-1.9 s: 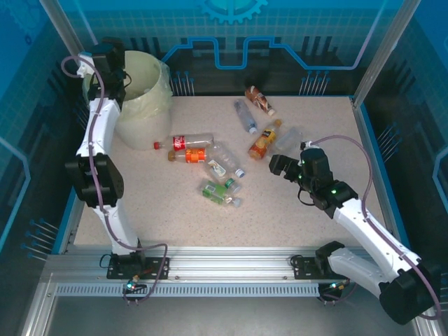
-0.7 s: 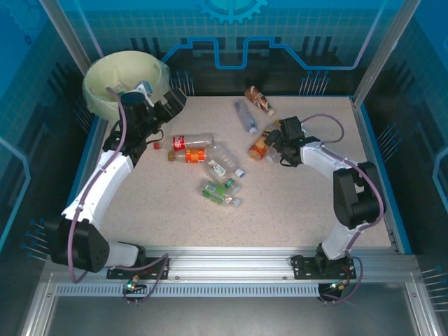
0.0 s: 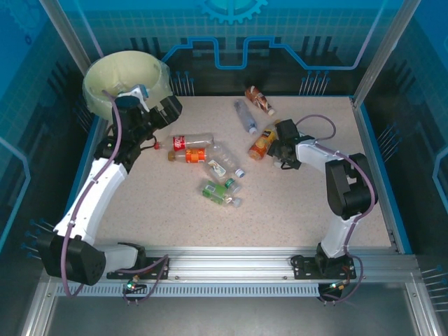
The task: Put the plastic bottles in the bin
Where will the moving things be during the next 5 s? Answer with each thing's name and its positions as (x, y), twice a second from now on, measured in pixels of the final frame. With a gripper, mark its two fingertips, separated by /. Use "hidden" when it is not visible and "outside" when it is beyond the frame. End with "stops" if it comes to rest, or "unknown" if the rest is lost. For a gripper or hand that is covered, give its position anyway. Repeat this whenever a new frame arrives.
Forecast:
large clear bottle with white label: (287, 146) (288, 146) (288, 143) (275, 139) (256, 129) (243, 124) (238, 123) (236, 124) (207, 108) (160, 70) (132, 55)
robot's left gripper: (156, 114)/(176, 102) (162, 118)/(182, 107) (195, 131)/(216, 125) (217, 128)/(233, 125) (230, 126)/(240, 122) (237, 123)/(242, 120) (238, 120)/(240, 119) (237, 123)/(240, 121) (198, 112)/(210, 111) (134, 70)/(149, 67) (120, 56)/(134, 53)
robot's right gripper: (275, 152)/(292, 161) (278, 152)/(289, 156) (282, 152)/(294, 156) (268, 151)/(278, 153) (254, 138)/(260, 139) (238, 136)/(241, 136) (237, 135)/(240, 135) (237, 137)/(243, 137) (255, 133)/(273, 136) (261, 138)/(282, 142) (262, 142)/(284, 144)

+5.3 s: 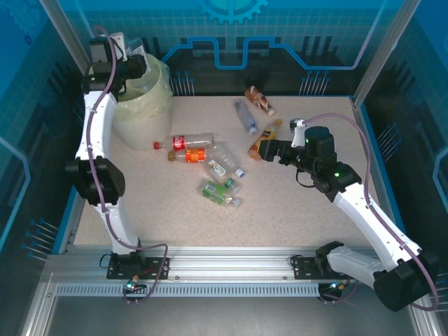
large clear bottle with white label: (138, 64) (136, 85) (131, 95) stops
bottle with green label: (219, 194) (219, 194) (219, 194) (219, 194) (219, 194) (219, 194) (220, 194) (220, 195) (218, 194) (214, 187) (212, 156)
clear bottle with white cap: (227, 159) (227, 159) (227, 159) (227, 159) (227, 159) (227, 159) (227, 159) (232, 156) (238, 153) stops
robot's left gripper: (127, 63)/(139, 62) (138, 76)/(152, 75) (135, 75)/(154, 74) (133, 64)/(159, 58) (168, 125)/(193, 115) (184, 192)/(200, 172) (198, 204)/(211, 183) (207, 202)/(218, 185) (207, 198)/(215, 187) (204, 187)/(213, 178) (201, 151)/(213, 146)
robot's right gripper: (262, 144)/(283, 145) (260, 146)/(281, 146) (258, 149)/(279, 149) (257, 149)/(278, 150) (262, 160)/(284, 164) (268, 164)/(290, 170) (269, 164)/(291, 170) (270, 165)/(293, 171) (268, 167)/(289, 172) (262, 163)/(283, 167) (240, 166)/(259, 160)

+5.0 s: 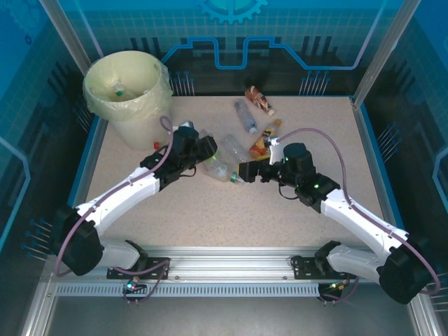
bottle with green label: (212, 154) (155, 73) (126, 67) (120, 83) (119, 90) stops
orange juice bottle with yellow cap: (265, 140) (265, 140) (265, 140) (265, 140) (265, 140) (265, 140) (265, 140) (265, 140) (265, 141) (266, 141) (256, 135)
robot's left gripper: (200, 149)/(211, 143) (144, 73)/(157, 66) (109, 60)/(124, 54) (95, 72)/(110, 66) (97, 78)/(117, 68) (109, 80)/(129, 64) (142, 114)/(153, 97) (157, 163)/(165, 147) (159, 170)/(168, 154) (167, 169)/(177, 155) (192, 167)/(203, 155)
robot's right gripper: (239, 165)/(258, 159) (235, 155)/(254, 149) (237, 155)/(256, 151) (240, 156)/(261, 152) (243, 156)/(264, 152) (252, 148)/(275, 150) (258, 142)/(281, 148) (252, 142)/(272, 152) (252, 146)/(268, 155) (256, 148)/(268, 153) (256, 146)/(269, 148)

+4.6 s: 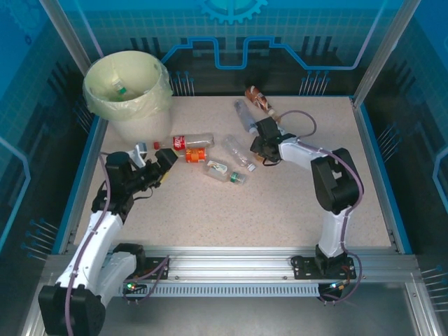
orange juice bottle with yellow cap: (267, 141) (252, 132) (233, 135) (213, 144) (213, 144) (209, 146) (175, 111) (134, 72) (124, 77) (124, 93) (111, 98)
robot's left gripper: (169, 169)/(179, 155) (197, 164)/(208, 154) (214, 146)/(224, 139) (212, 137)/(222, 131) (213, 136)/(220, 132) (206, 139)/(214, 134) (175, 116)/(186, 110) (115, 56)/(129, 49) (106, 60)/(120, 54) (120, 60)/(142, 54) (123, 66)/(146, 55)
robot's right gripper: (257, 147)/(269, 153) (253, 147)/(266, 149) (225, 156)/(235, 152) (214, 164)/(223, 158) (212, 166)/(226, 156) (228, 157)/(248, 146) (247, 151)/(271, 145) (252, 149)/(276, 145) (252, 150)/(276, 146) (250, 150)/(274, 146) (249, 151)/(273, 149)

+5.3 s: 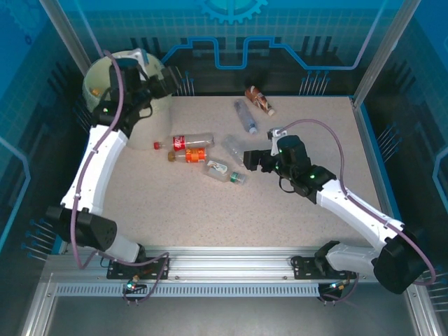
clear bottle with green neck band: (223, 171) (223, 171) (223, 171) (224, 172) (224, 171) (220, 168) (215, 164) (201, 148) (174, 112) (147, 76) (131, 61)
robot's left gripper: (148, 82)/(173, 73) (172, 123)/(194, 113) (174, 135)/(195, 123) (174, 149)/(194, 137) (178, 159)/(197, 147) (192, 167)/(209, 155) (203, 161)/(216, 151) (207, 156)/(214, 151) (189, 105)/(200, 102) (136, 64)/(149, 58) (105, 56)/(115, 47)
robot's right gripper: (248, 153)/(271, 151) (239, 168)/(261, 160) (223, 184)/(240, 170) (224, 189)/(240, 174) (231, 189)/(238, 182) (228, 187)/(235, 180) (217, 184)/(224, 178) (215, 184)/(225, 173) (227, 161)/(248, 147) (239, 160)/(260, 153) (236, 163)/(255, 157)

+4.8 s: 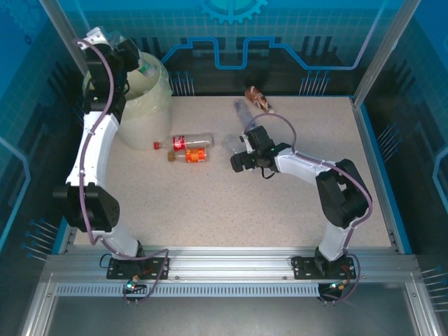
clear bottle with green neck band: (130, 55) (134, 73) (138, 84) (140, 88) stops
clear bottle with white cap: (238, 153) (238, 153) (239, 152) (240, 152) (236, 148) (226, 143) (214, 143) (205, 146) (202, 145) (191, 134) (153, 88)
robot's left gripper: (114, 51)/(126, 44) (104, 71)/(117, 50) (105, 72)/(118, 49) (136, 93)/(152, 76) (162, 112)/(180, 99) (180, 126)/(198, 117) (196, 137)/(214, 133) (203, 133)/(217, 132) (203, 133)/(213, 132) (185, 126)/(198, 122) (137, 76)/(150, 68)
robot's right gripper: (237, 162)/(257, 156) (235, 165)/(254, 158) (237, 166)/(254, 161) (241, 165)/(253, 161) (241, 163)/(251, 159) (226, 159)/(236, 155) (213, 160)/(221, 158) (204, 164)/(210, 162) (202, 162)/(213, 158) (219, 151)/(238, 145) (240, 149)/(263, 144)

